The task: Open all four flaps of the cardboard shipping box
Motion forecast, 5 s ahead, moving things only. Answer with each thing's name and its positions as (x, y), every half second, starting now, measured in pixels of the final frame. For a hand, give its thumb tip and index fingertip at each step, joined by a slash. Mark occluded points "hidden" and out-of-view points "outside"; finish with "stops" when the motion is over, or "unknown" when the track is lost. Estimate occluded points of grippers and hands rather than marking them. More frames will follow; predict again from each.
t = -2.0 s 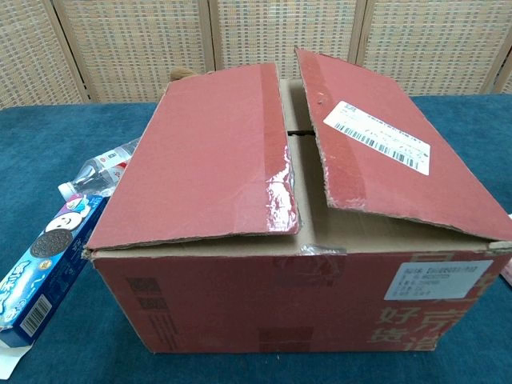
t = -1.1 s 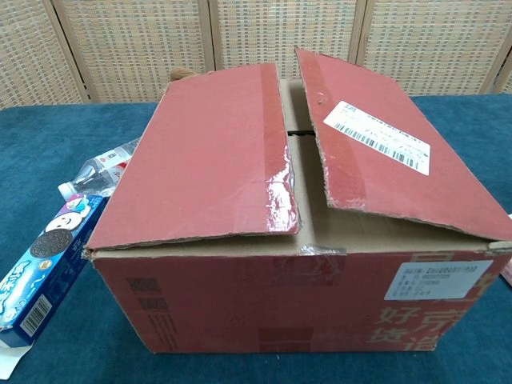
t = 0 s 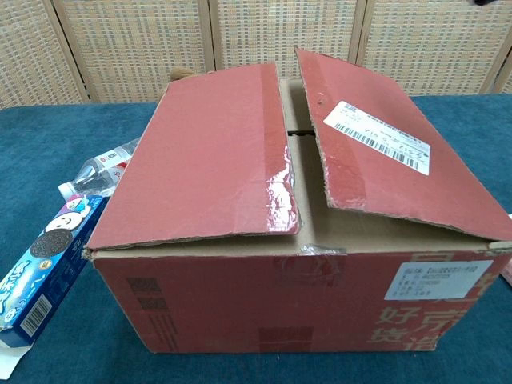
right robot hand: outside (364, 0)/(291, 34) (356, 15)/(295, 69) (347, 42)/(294, 92) (349, 48)/(301, 98) (363, 22)/(315, 78) (416, 0)/(364, 26) (488, 0)/(445, 4) outside outside outside

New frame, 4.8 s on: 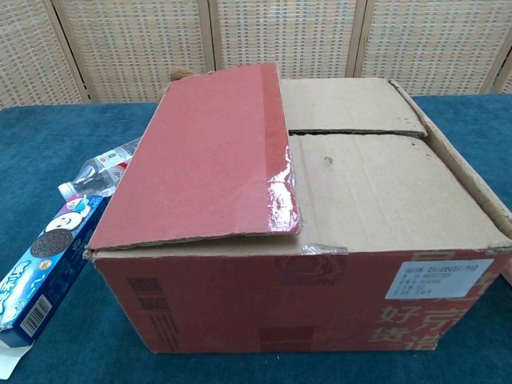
left robot hand: outside (0, 16)/(41, 20) (99, 33)/(168, 51) (212, 52)/(272, 79) (261, 76)/(309, 109) (262, 74)/(302, 118) (253, 53)/(288, 109) (204, 10)/(250, 48) outside outside (30, 25)/(89, 6)

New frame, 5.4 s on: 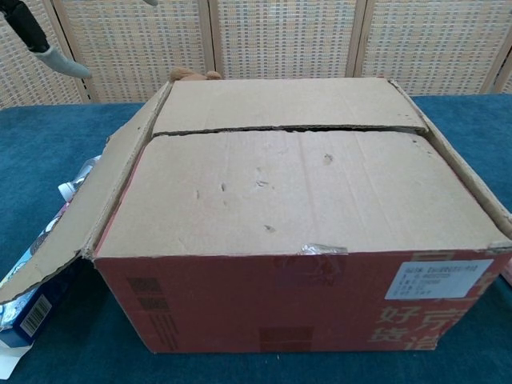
left robot hand: (89, 75)/(154, 3) (151, 98)/(200, 25) (191, 117)/(224, 46) (197, 133)/(229, 58) (193, 138)/(222, 64) (186, 101)/(214, 32) (182, 53)/(207, 0) (192, 15)/(211, 0) (194, 24)/(217, 0) outside (164, 0)/(176, 39)

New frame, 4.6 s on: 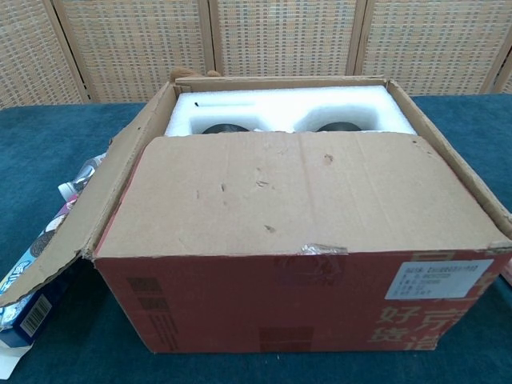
left robot hand: outside (164, 0)/(176, 39) (183, 41)/(193, 85) (209, 79)/(214, 123) (234, 91)/(234, 131) (240, 50)/(245, 102) (252, 0)/(270, 58) (244, 0)/(264, 44) (224, 0)/(245, 102) (185, 0)/(208, 95) outside

